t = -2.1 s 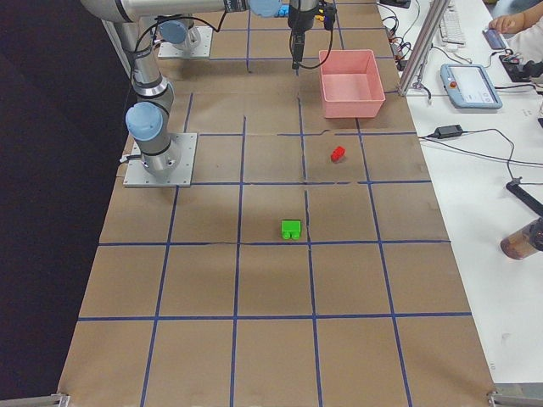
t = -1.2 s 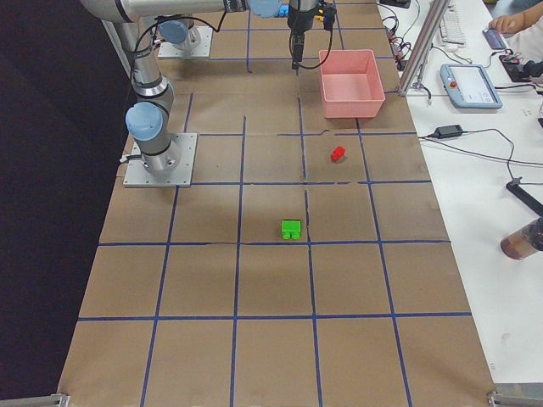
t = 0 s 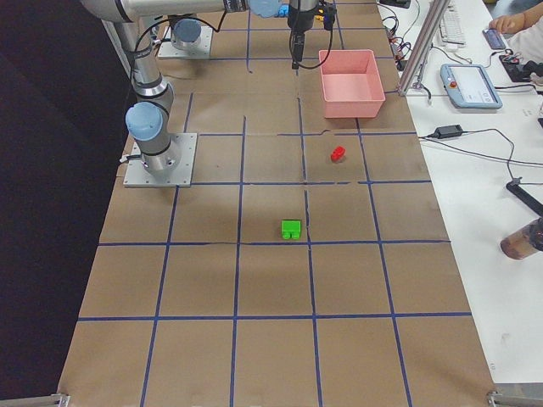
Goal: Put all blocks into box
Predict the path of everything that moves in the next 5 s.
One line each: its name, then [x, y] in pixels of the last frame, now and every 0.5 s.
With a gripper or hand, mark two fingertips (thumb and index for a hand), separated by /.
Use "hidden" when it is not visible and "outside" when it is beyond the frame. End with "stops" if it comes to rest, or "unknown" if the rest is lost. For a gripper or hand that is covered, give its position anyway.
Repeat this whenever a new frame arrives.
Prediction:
green block: [291, 229] [291, 229] [291, 229] [291, 229] [291, 229] [291, 229] [291, 229] [291, 229] [292, 228] [306, 216] [319, 203]
blue block: [282, 11] [282, 11] [282, 11] [282, 11] [282, 11] [283, 8] [287, 5] [299, 3] [314, 13] [326, 27] [338, 42]
robot's left gripper: outside outside outside [288, 3]/[286, 10] [286, 11]/[283, 19] [286, 11]/[284, 17] [290, 7]/[288, 13] [303, 5]/[299, 10] [321, 14]/[314, 20] [335, 28]/[328, 35] [346, 49]/[338, 55]
robot's right gripper: [296, 52]/[295, 69] [298, 60]/[299, 78] [299, 93]/[304, 114] [298, 152]/[300, 177] [300, 197]/[298, 223] [300, 217]/[296, 241] [294, 220]/[288, 242] [293, 220]/[288, 242] [291, 224]/[288, 239] [302, 218]/[300, 233] [328, 187]/[329, 202]

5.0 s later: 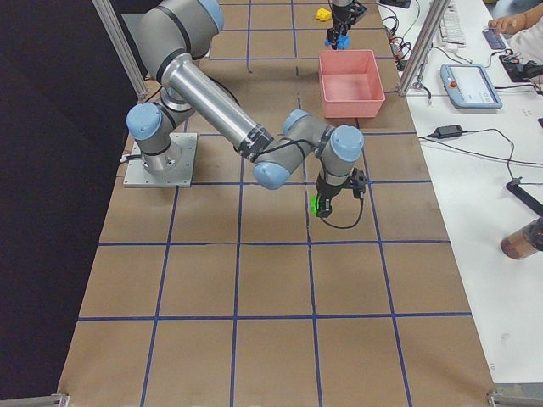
green block: [319, 204] [328, 163] [336, 123] [345, 82] [350, 82] [350, 89] [350, 96] [350, 103] hidden hidden hidden
blue block: [338, 42] [339, 55] [340, 68] [342, 81] [342, 82] [342, 82] [342, 82] [342, 82] hidden hidden hidden
yellow block: [322, 14] hidden hidden hidden [322, 14] hidden hidden hidden hidden [334, 17] [341, 34]
robot's left gripper: [346, 48]/[338, 55] [352, 56]/[341, 65] [355, 31]/[344, 42] [340, 9]/[334, 19] outside/[324, 10] [325, 2]/[317, 11] [326, 9]/[317, 17] [325, 14]/[318, 19] [328, 13]/[322, 18] [335, 12]/[330, 18] [343, 23]/[341, 30]
robot's right gripper: [327, 189]/[328, 204] [347, 140]/[350, 154] [348, 100]/[351, 112] [344, 70]/[346, 81] [349, 79]/[351, 88] [350, 79]/[353, 92] [346, 66]/[349, 80] [351, 74]/[356, 90] [347, 107]/[359, 123] [336, 134]/[351, 149] [326, 145]/[340, 159]

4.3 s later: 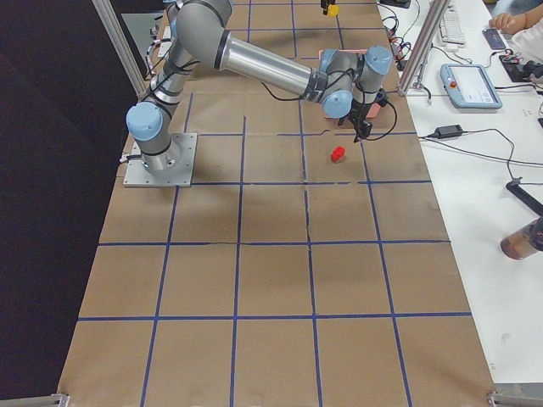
red block: [338, 153] [337, 153] [337, 153] [336, 153] [346, 140] [356, 125] [359, 105] [354, 80] [347, 81] [339, 90] [332, 98]
yellow block: [332, 10] [338, 27] [344, 44] [351, 60] hidden hidden hidden [345, 80] stops
person's hand: [495, 26]/[489, 24] [496, 26]/[489, 24] [496, 26]/[489, 24] [496, 26]/[490, 24] [496, 26]/[490, 24] [496, 26]/[490, 24] [500, 28]/[493, 25] [506, 32]/[499, 29] outside outside outside
robot's left gripper: [331, 11]/[325, 17] [340, 15]/[337, 22] [346, 42]/[345, 50] [349, 61]/[347, 72] [345, 41]/[343, 53] [331, 14]/[332, 26] [324, 3]/[326, 14] outside/[321, 0] outside outside outside
robot's right gripper: [341, 125]/[355, 141] [329, 142]/[344, 156] [325, 147]/[338, 161] [332, 151]/[339, 158] [338, 150]/[344, 155] [355, 132]/[360, 138] [360, 92]/[362, 99] [351, 75]/[351, 81] [349, 78]/[348, 87] [348, 71]/[348, 86] [344, 73]/[345, 88]

